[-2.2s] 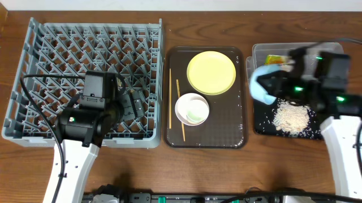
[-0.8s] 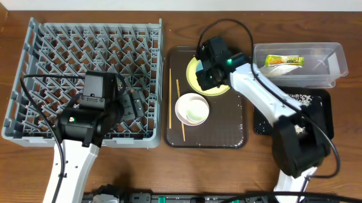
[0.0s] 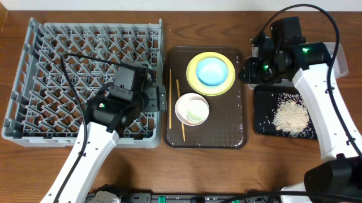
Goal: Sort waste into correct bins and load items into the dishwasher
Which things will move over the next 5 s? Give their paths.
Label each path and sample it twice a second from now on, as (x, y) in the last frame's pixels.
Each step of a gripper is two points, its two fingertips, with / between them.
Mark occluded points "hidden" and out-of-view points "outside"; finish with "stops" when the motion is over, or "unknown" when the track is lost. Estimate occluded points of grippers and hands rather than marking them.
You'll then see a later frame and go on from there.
white cup: (196, 111) (197, 103) (199, 90) (201, 78) (202, 67) (203, 56) (200, 56) (195, 61) (194, 62) (194, 63) (184, 65)
robot's left gripper: (138, 92)/(165, 93) (120, 100)/(147, 96) (117, 103)/(142, 96) (136, 94)/(145, 92) (165, 68)/(166, 68) (167, 64)/(177, 59) (176, 57)/(182, 60) (188, 58)/(192, 66) (189, 60)/(192, 66) (189, 61)/(192, 67) (189, 62)/(192, 69)
robot's right gripper: (239, 76)/(249, 77) (207, 93)/(217, 91) (205, 106)/(205, 106) (209, 85)/(209, 85) (224, 57)/(224, 57) (217, 56)/(217, 56) (211, 56)/(211, 56) (202, 62)/(202, 62) stops

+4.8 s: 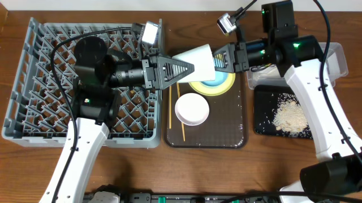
white cup: (195, 64) (173, 67) (151, 70) (118, 93) (109, 107) (110, 107) (110, 108) (112, 110) stops
robot's left gripper: (189, 62)/(192, 68) (179, 59)/(185, 64) (133, 75)/(151, 73) (87, 98)/(108, 90) (98, 105)/(116, 97) (99, 103)/(117, 96) (92, 101)/(111, 95) (89, 105)/(114, 96) (103, 83)/(128, 75) (168, 88)/(193, 93) (190, 110)/(208, 119)
robot's right gripper: (199, 64)/(199, 64) (219, 52)/(221, 54) (244, 67)/(249, 69) (257, 75)/(264, 75) (257, 75)/(265, 76) (257, 76)/(265, 76) (257, 76)/(265, 77) (257, 76)/(265, 77) (260, 77)/(269, 78) (262, 73)/(289, 76) (263, 73)/(288, 76)

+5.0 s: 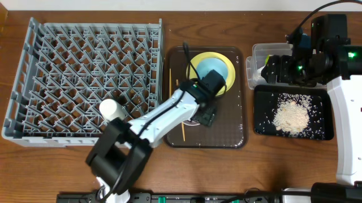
pale pink bowl: (192, 109) (189, 108) (187, 111) hidden (153, 60) (138, 57) (119, 54) (114, 55) (114, 59) (111, 65) (110, 69)
wooden chopstick: (180, 111) (179, 110) (177, 113) (183, 114) (190, 113) stops
robot's left gripper: (190, 110)/(208, 119) (200, 118)/(204, 120) (201, 119)/(203, 120) (205, 110)/(206, 111) (175, 67)/(176, 68) (138, 44)/(139, 44) (112, 45)/(112, 44) (111, 48)/(111, 48) (111, 49)/(111, 49) (92, 68)/(91, 55) (68, 63)/(77, 50)

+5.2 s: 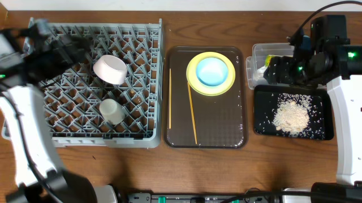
light blue bowl: (212, 72) (212, 72) (212, 72) (208, 72) (204, 72) hidden (170, 39) (145, 31) (139, 34) (135, 38) (131, 43)
robot's left gripper: (78, 50)/(94, 41) (168, 47)/(192, 52) (210, 72)/(226, 83) (210, 81)/(218, 86) (212, 84)/(213, 85) (209, 68)/(210, 69) (189, 42)/(190, 43) (142, 24)/(143, 24) (135, 29)/(136, 29) (134, 31)/(134, 30) (120, 34)/(121, 29)
robot's right gripper: (266, 75)/(290, 79) (271, 74)/(298, 81) (271, 76)/(299, 83) stops

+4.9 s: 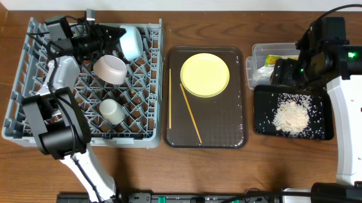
light blue bowl: (131, 42) (129, 45) (128, 46) (128, 47) (124, 50) (126, 49) stops
robot's left gripper: (123, 32)/(124, 30) (101, 35)/(103, 26) (115, 17)/(117, 15) (139, 41)/(143, 39) (130, 39)/(137, 37) (125, 32)/(134, 30) (126, 52)/(138, 49) (149, 82)/(172, 81) (177, 109)/(198, 110) (181, 116)/(199, 115) (186, 117)/(191, 117)

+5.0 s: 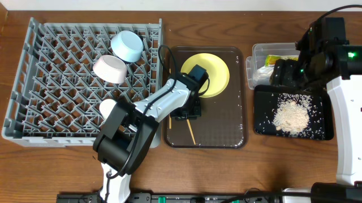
wooden chopstick: (187, 114) (185, 112) (174, 93) (151, 72) (150, 83) (149, 94) stops
robot's left gripper: (186, 117)/(191, 117) (188, 117)/(189, 117) (178, 92)/(179, 92) (152, 76)/(154, 77) (147, 79)/(156, 81) (163, 86)/(175, 88) (166, 100)/(179, 101) (168, 103)/(180, 104) (169, 103)/(181, 104) (169, 106)/(181, 107) (175, 108)/(180, 109)

